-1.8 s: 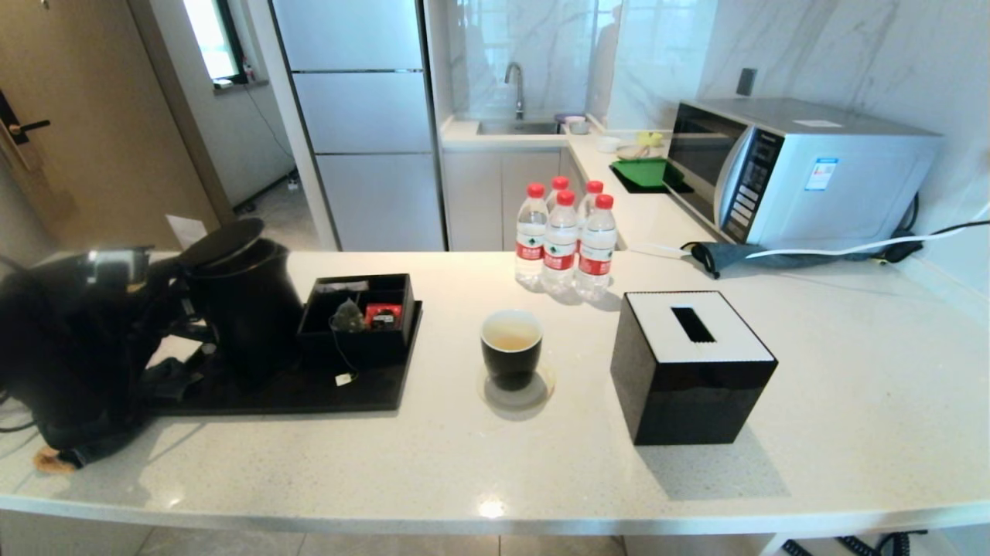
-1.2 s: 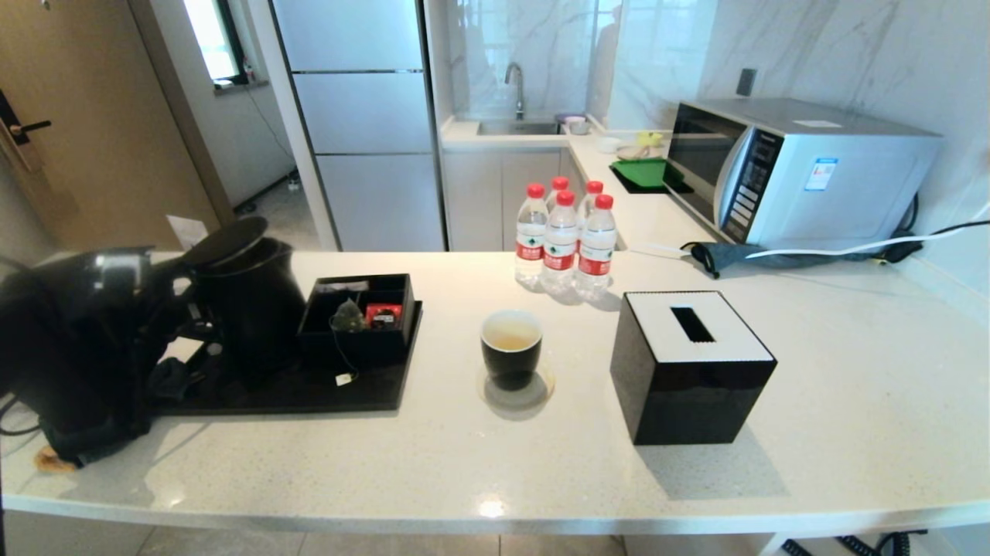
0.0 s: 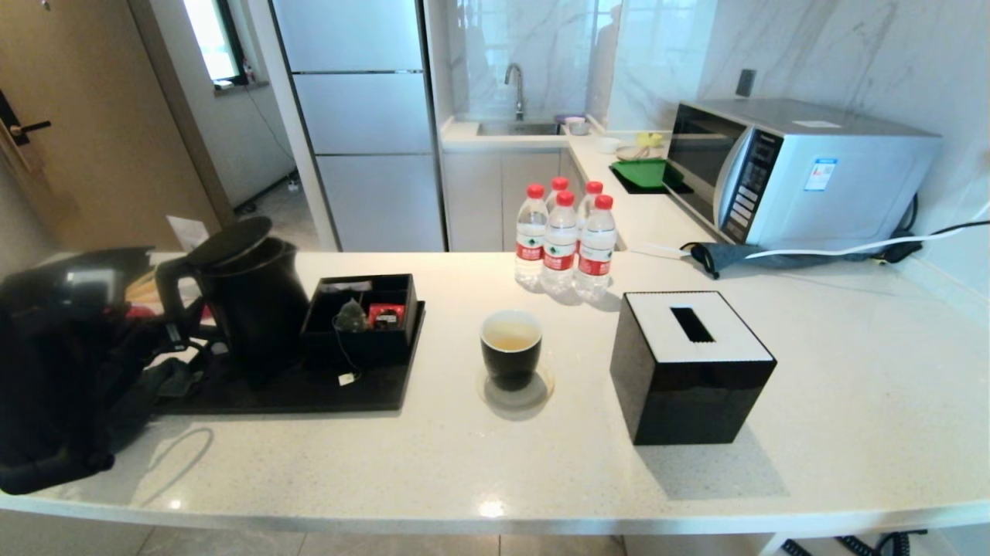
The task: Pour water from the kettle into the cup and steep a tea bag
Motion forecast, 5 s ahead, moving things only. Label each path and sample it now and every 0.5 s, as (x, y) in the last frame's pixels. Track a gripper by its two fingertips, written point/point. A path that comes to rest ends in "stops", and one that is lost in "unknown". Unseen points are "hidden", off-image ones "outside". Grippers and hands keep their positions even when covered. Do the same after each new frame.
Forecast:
robot's left gripper: (132, 307)/(203, 298) (115, 319)/(180, 309) (149, 286)/(152, 286) (142, 184)/(144, 184) (141, 199)/(143, 200) (168, 215)/(170, 216) (214, 225)/(216, 226) (236, 242)/(238, 243) (245, 262)/(246, 263) (238, 251)/(239, 252) (233, 207)/(234, 208)

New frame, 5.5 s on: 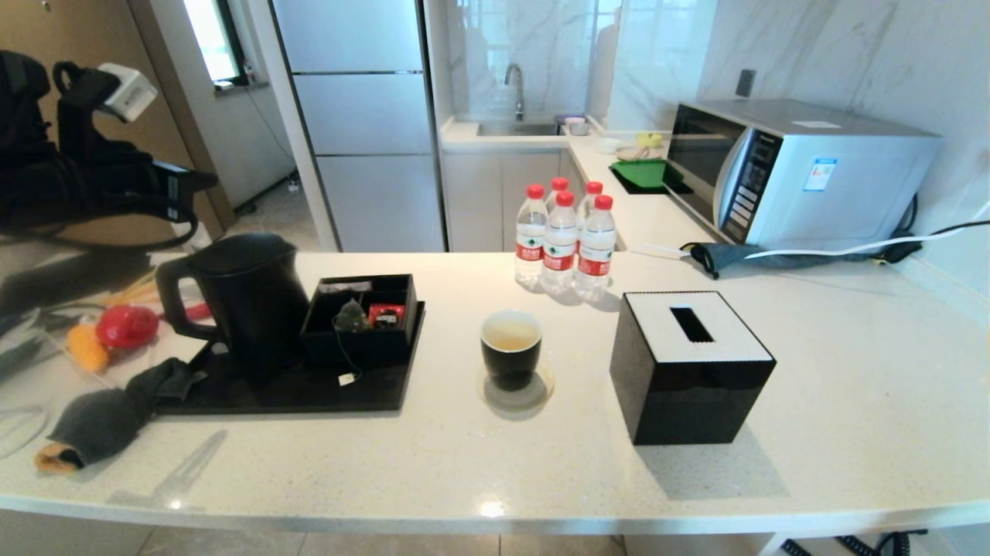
robot's left gripper: (217, 181)/(218, 182) (228, 212)/(230, 212) (262, 259)/(264, 260) (258, 304)/(260, 304) (249, 338)/(251, 338) (279, 322)/(281, 322) (293, 309)/(333, 311) (303, 302)/(358, 306) (308, 292)/(367, 297) (316, 295)/(375, 300) (325, 302)/(383, 307)

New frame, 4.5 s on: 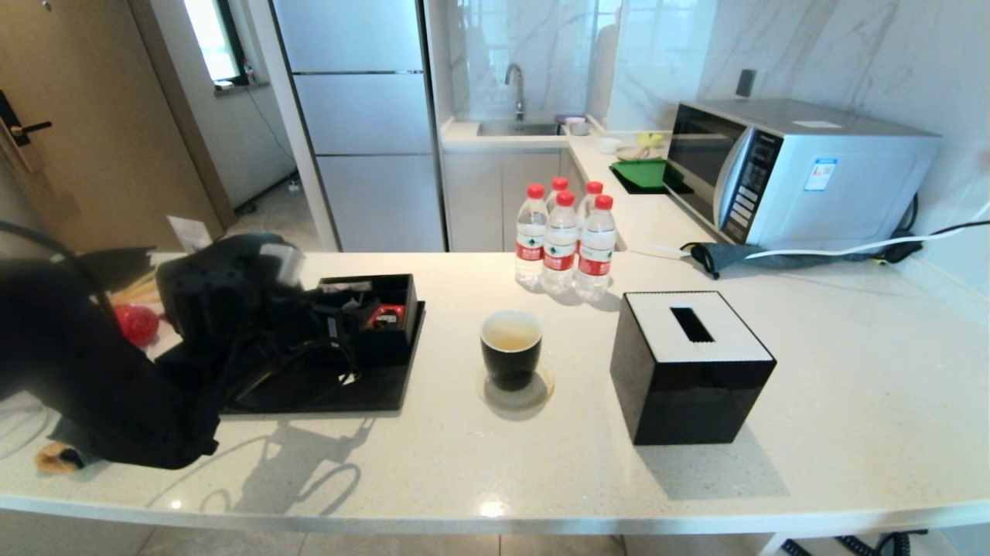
pyramid tea bag: (350, 318) (350, 318) (350, 318) (350, 318) (352, 315) (353, 309) (353, 297) (351, 281) (349, 266) (351, 250) (361, 240)
robot's left gripper: (317, 294)/(375, 299) (326, 302)/(383, 308) (334, 298)/(390, 304) (337, 299)/(390, 304) (360, 302)/(367, 303) (361, 297)/(363, 297) (357, 281)/(359, 282) (351, 264)/(353, 264) (346, 245)/(348, 245) (349, 224)/(352, 224) (358, 213)/(361, 214)

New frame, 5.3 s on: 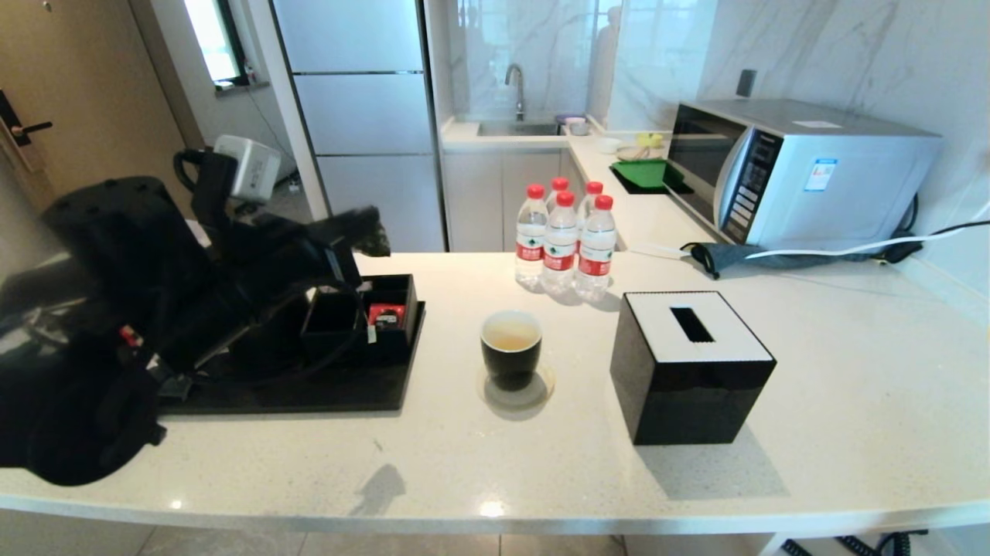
pyramid tea bag: (370, 241) (396, 255) (422, 268) (447, 273) (463, 276) (469, 282) (474, 286) (474, 284) (471, 278) (468, 272) (467, 262)
robot's left gripper: (371, 211)/(373, 211) (378, 220)/(381, 220) (424, 231)/(427, 232) (463, 234)/(466, 235) (471, 230)/(474, 231) (480, 239)/(484, 241) (485, 244)/(488, 245) (484, 243)/(488, 244) (481, 237)/(484, 238) (478, 230)/(481, 231) (476, 218)/(479, 219)
robot's right gripper: outside outside outside outside outside (954, 388)/(956, 387) (751, 354)/(752, 353) (574, 339)/(581, 326) (503, 385)/(530, 332) (441, 381)/(482, 317) (424, 389)/(470, 325)

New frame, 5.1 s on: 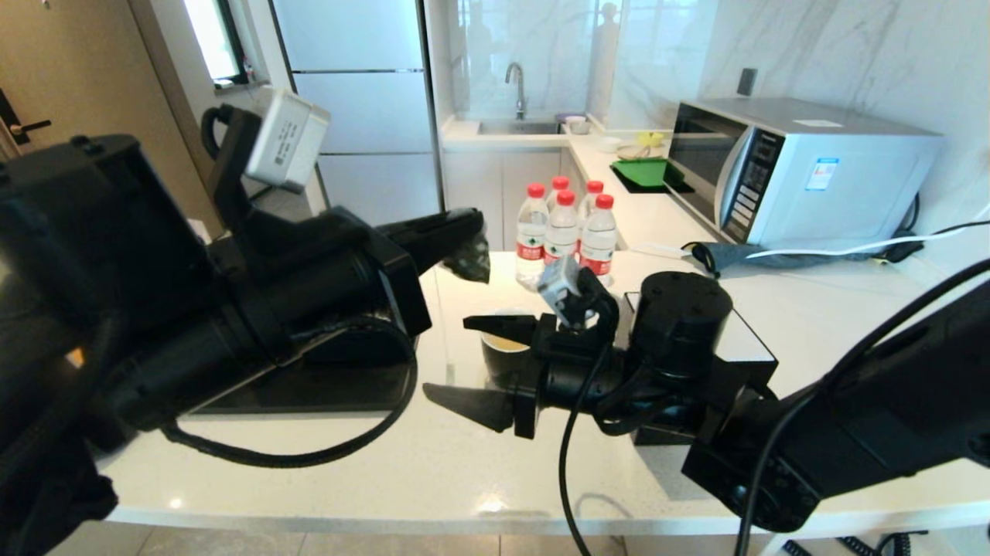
pyramid tea bag: (467, 259) (470, 261) (472, 263) (472, 263) (472, 264) (469, 270) (458, 284) (454, 319) (454, 363) (458, 416) (468, 327)
robot's left gripper: (476, 214)/(480, 215) (477, 212)/(480, 213) (482, 217)/(485, 219) (482, 218)/(485, 219) (482, 220)/(485, 221) (479, 225)/(482, 226) (469, 241)/(472, 242) (459, 263)/(462, 264) (442, 272)/(476, 285) (406, 281)/(463, 296) (342, 325)/(404, 331)
robot's right gripper: (421, 384)/(469, 321) (410, 380)/(461, 319) (411, 376)/(456, 322) (434, 346)/(437, 344) (435, 344)/(436, 343) (443, 331)/(444, 330) (448, 314)/(449, 313) (445, 289)/(447, 288) (446, 282)/(448, 281) (447, 269)/(448, 269) (463, 245)/(465, 244)

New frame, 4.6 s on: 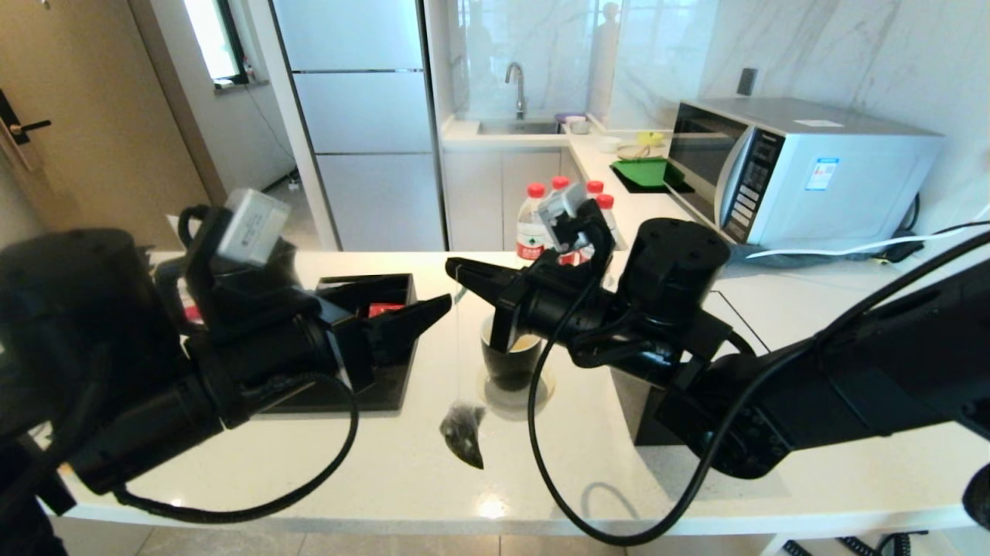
pyramid tea bag: (461, 434) (470, 310) (490, 327) (497, 340) (503, 353) (505, 358) (499, 348) (493, 338) (506, 332) (535, 329) (517, 325)
robot's left gripper: (391, 282)/(449, 294) (333, 333)/(396, 337) (323, 359)/(388, 364) (344, 357)/(356, 358) (301, 374)/(303, 374) (182, 424)/(185, 423) (91, 515)/(94, 514) outside outside outside outside
robot's right gripper: (450, 263)/(451, 262) (465, 239)/(466, 238) (469, 224)/(471, 224) (473, 216)/(475, 216) (483, 209)/(484, 209) (489, 209)/(491, 209) (488, 217)/(490, 216) (499, 218)/(501, 217) (500, 219)/(501, 218) (508, 213)/(510, 212) (508, 221)/(510, 220)

